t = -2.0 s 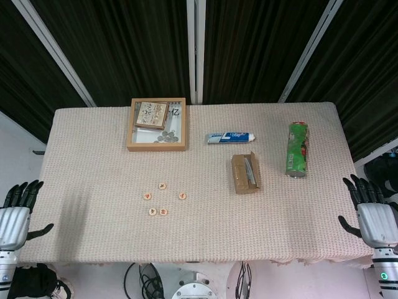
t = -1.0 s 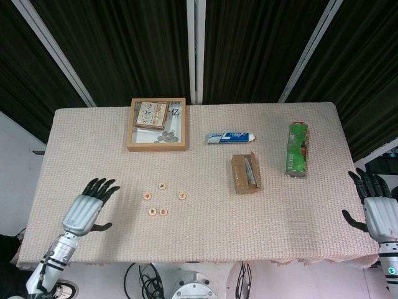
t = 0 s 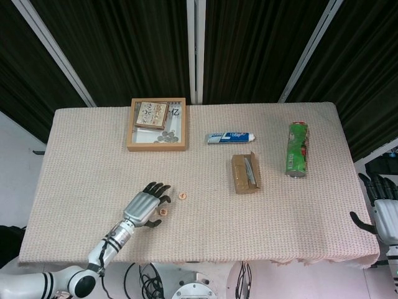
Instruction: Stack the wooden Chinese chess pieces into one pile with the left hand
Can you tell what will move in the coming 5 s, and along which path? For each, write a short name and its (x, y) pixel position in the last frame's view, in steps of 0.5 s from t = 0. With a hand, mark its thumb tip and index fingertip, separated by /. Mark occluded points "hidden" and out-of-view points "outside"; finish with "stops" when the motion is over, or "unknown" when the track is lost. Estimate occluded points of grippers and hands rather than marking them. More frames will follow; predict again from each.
round wooden chess piece with red character: (164, 212) (164, 212) (164, 212) (162, 212) (156, 203) (148, 195) (147, 196) (147, 196) (147, 196) (147, 196) hidden
left robot hand: (161, 221)/(170, 202) (164, 219)/(168, 206) (163, 218)/(165, 208) (162, 216)/(164, 208) (155, 208)/(158, 199) (147, 200)/(149, 192) (146, 201)/(148, 192) (146, 201)/(148, 192) (147, 201)/(153, 186) (156, 196)/(162, 181) (161, 193)/(165, 180)

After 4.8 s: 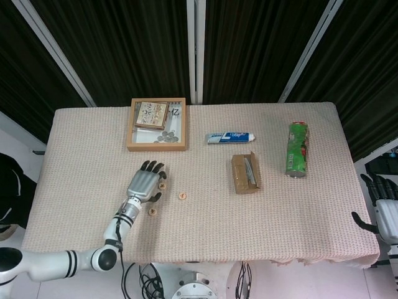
round wooden chess piece with dark character: (162, 186) (162, 186) (162, 186) (161, 186) (154, 189) (145, 194) stops
left robot hand: (160, 193)/(165, 179) (162, 192)/(164, 181) (162, 190)/(163, 182) (160, 190)/(162, 182) (153, 194)/(154, 185) (144, 199)/(146, 190) (146, 200)/(148, 191) (147, 200)/(148, 191) (146, 200)/(149, 189) (146, 204)/(152, 189) (146, 205)/(151, 191)

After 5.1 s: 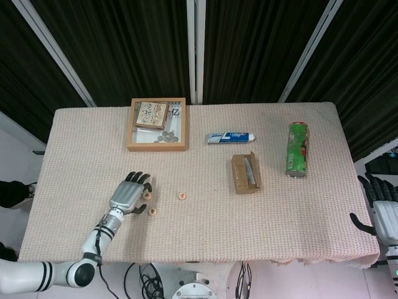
round wooden chess piece with dark character: (152, 212) (152, 212) (152, 212) (152, 212) (152, 212) (152, 213) (153, 213) (153, 209) (149, 198) (146, 194) (147, 195)
left robot hand: (146, 205)/(150, 192) (152, 211)/(158, 196) (155, 219)/(162, 206) (150, 219)/(156, 207) (149, 217)/(154, 207) (150, 217)/(154, 208) (150, 217)/(154, 209) (151, 214)/(155, 206) (147, 202)/(150, 194) (145, 199)/(148, 190) (145, 199)/(149, 188)

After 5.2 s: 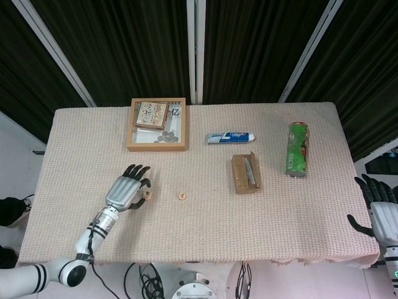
round wooden chess piece with red character: (182, 196) (182, 196) (182, 196) (182, 196) (182, 196) (183, 196) (180, 197) (164, 195) (148, 193) stops
left robot hand: (144, 199)/(149, 187) (160, 202)/(166, 187) (174, 206)/(179, 191) (177, 202)/(180, 189) (180, 201)/(182, 191) (182, 201)/(184, 193) (180, 202)/(181, 193) (163, 199)/(165, 190) (148, 198)/(149, 188) stops

